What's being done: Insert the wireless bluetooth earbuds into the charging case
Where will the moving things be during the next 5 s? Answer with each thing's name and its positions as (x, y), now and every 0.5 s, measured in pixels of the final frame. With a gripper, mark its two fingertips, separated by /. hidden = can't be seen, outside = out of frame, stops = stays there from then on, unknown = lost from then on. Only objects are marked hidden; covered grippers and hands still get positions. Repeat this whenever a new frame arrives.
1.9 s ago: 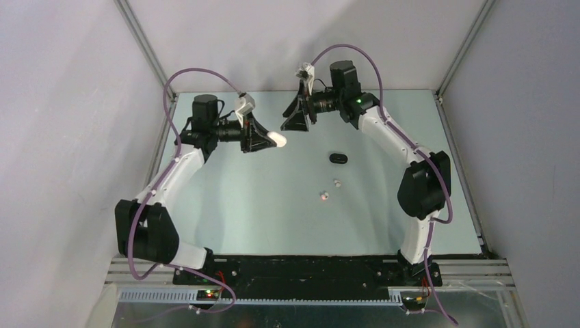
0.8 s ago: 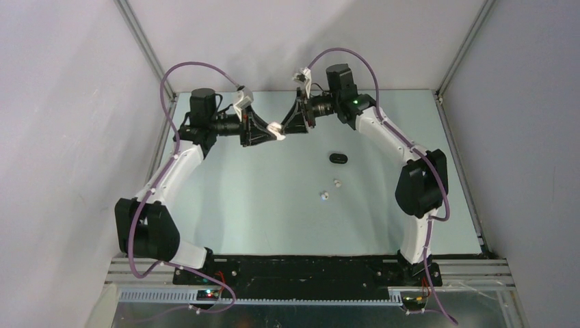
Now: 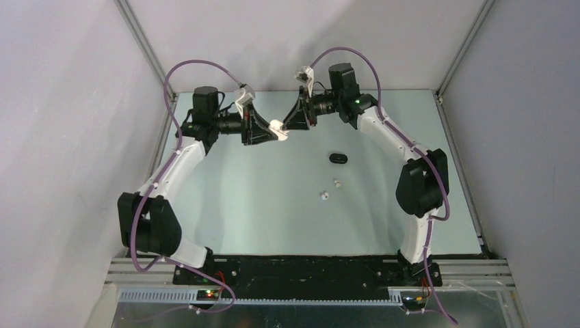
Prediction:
robot's left gripper: (277, 133)/(278, 137) (277, 132)/(278, 136) (271, 126)/(278, 133) (272, 114)/(278, 118) (277, 121)/(281, 122) (280, 124)/(280, 124) (277, 122)/(277, 122) (272, 123)/(272, 123) (273, 128)/(273, 128) (273, 124)/(273, 124) (272, 123)/(272, 124)
robot's right gripper: (283, 127)/(284, 122) (284, 125)/(284, 125) (286, 122)/(286, 122) (288, 123)/(288, 123) (285, 120)/(285, 120) (285, 121)/(285, 121) (290, 113)/(292, 107) (294, 103)/(297, 98) (287, 119)/(286, 113) (284, 128)/(284, 125) (282, 126)/(282, 126)

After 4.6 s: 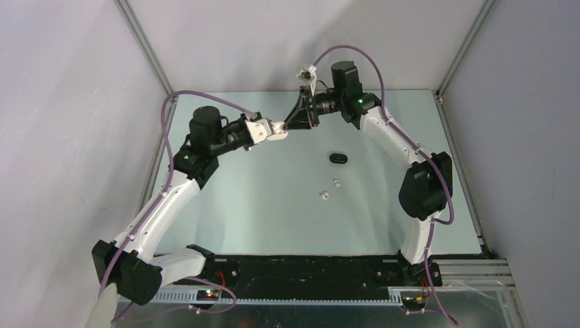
white charging case: (276, 131) (282, 144) (288, 157) (283, 164) (281, 161) hidden hidden (285, 158) (279, 116) (276, 95) (275, 87)
robot's left gripper: (273, 123)/(273, 123) (269, 116)/(276, 128) (270, 106)/(277, 112) (255, 128)/(264, 129) (244, 153)/(255, 151) (240, 162)/(252, 160) (232, 165)/(244, 161) (238, 159)/(249, 155) (271, 114)/(277, 120) (284, 106)/(288, 116) (285, 99)/(290, 106)
robot's right gripper: (283, 128)/(282, 125) (282, 127)/(282, 127) (282, 124)/(282, 124) (298, 134)/(298, 133) (289, 154)/(290, 146) (274, 156)/(276, 142) (277, 170)/(278, 157) (280, 166)/(280, 158) (276, 113)/(276, 102) (271, 98)/(273, 90) (270, 93)/(272, 85)

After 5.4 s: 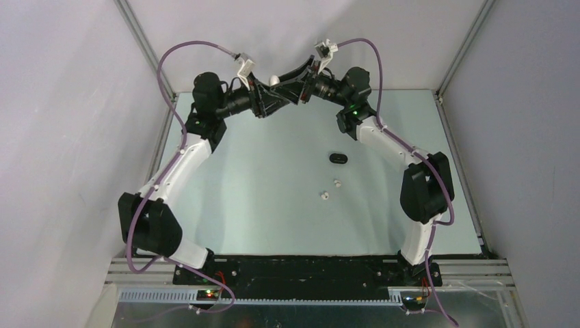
white charging case: (274, 82) hidden hidden hidden (283, 185) (283, 184) (283, 183) (282, 183) (282, 178) (284, 139) (284, 124)
robot's left gripper: (284, 94)/(289, 99) (272, 99)/(278, 105) (264, 143)/(267, 149) (271, 172)/(272, 177) (268, 179)/(272, 192) (240, 133)/(257, 142) (243, 166)/(258, 165) (234, 169)/(248, 165) (233, 164)/(245, 160) (267, 129)/(273, 130) (279, 129)/(281, 128)
robot's right gripper: (270, 88)/(273, 81) (275, 99)/(282, 87) (320, 109)/(335, 104) (333, 130)/(350, 128) (331, 137)/(345, 133) (306, 156)/(305, 142) (297, 182)/(288, 168) (291, 188)/(282, 176) (288, 183)/(284, 176) (291, 128)/(292, 116) (287, 132)/(289, 121)

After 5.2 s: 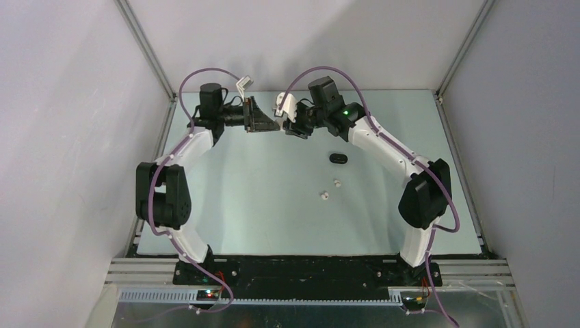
robot's left gripper: (279, 128)/(281, 128) (280, 126)/(281, 126) (283, 126)/(284, 125) (278, 128)/(279, 131) (278, 130)/(279, 135) (278, 130)/(279, 134) (277, 127)/(278, 132) (277, 129)/(279, 134) (278, 130)/(279, 134) (278, 129)/(279, 133) (267, 123)/(276, 133)
robot's right gripper: (286, 132)/(288, 121) (286, 131)/(288, 120) (286, 131)/(288, 120) (294, 131)/(296, 115) (283, 133)/(284, 121) (282, 134)/(284, 123) (283, 129)/(285, 120) (284, 122)/(285, 115) (284, 123)/(286, 117) (285, 122)/(285, 122) (285, 118)/(285, 118)

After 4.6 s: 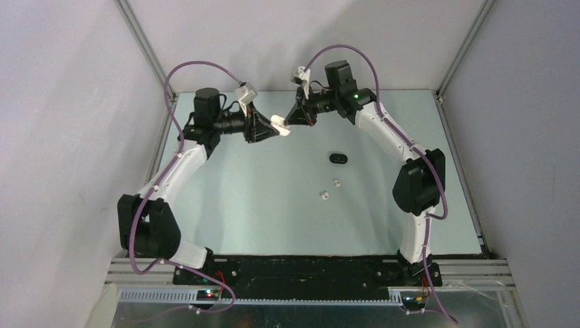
white charging case: (280, 126) (281, 128) (282, 129) (282, 130) (282, 130) (282, 128) (280, 124) (277, 123) (276, 129) (274, 135) (271, 140)
robot's left gripper: (277, 127)/(279, 132) (265, 119)/(274, 129) (275, 113)/(281, 116) (282, 120)/(285, 121) (283, 123)/(285, 123) (283, 121)/(284, 121) (281, 115)/(283, 116) (276, 115)/(278, 116) (275, 121)/(276, 122) (273, 126)/(274, 127) (269, 136)/(271, 137)
robot's right gripper: (284, 122)/(284, 122) (288, 112)/(288, 112) (287, 119)/(287, 119) (286, 119)/(286, 119) (286, 120)/(286, 120) (286, 120)/(286, 117) (290, 119)/(292, 103) (329, 128)/(331, 122) (339, 174)/(343, 172) (332, 193)/(330, 187) (331, 201)/(327, 195)

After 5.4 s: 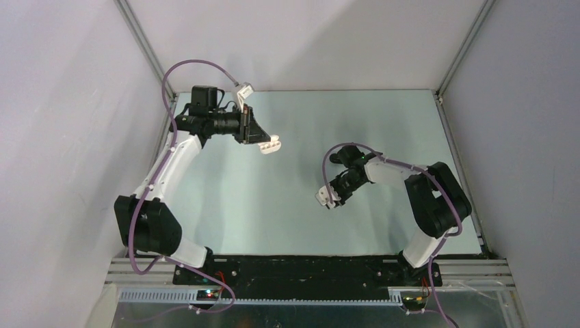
white charging case: (269, 145) (269, 145) (269, 145) (270, 145) (281, 135) (287, 142) (284, 146) stops
white earbud: hidden hidden hidden (312, 178) (310, 132) (296, 136) (289, 139) (288, 143) (287, 145) stops
robot's left gripper: (268, 137)/(270, 138) (268, 137)/(270, 138) (268, 137)/(270, 138) (268, 137)/(270, 138) (283, 127)/(283, 127) (289, 133)/(289, 133) (285, 137)/(285, 137) stops
robot's right gripper: (328, 202)/(324, 197) (325, 197)/(322, 193) (323, 193)/(322, 191) (318, 181)/(318, 181) (313, 128)/(313, 128) (299, 135)/(299, 135) (290, 139)/(290, 139) (288, 144)/(288, 144) stops

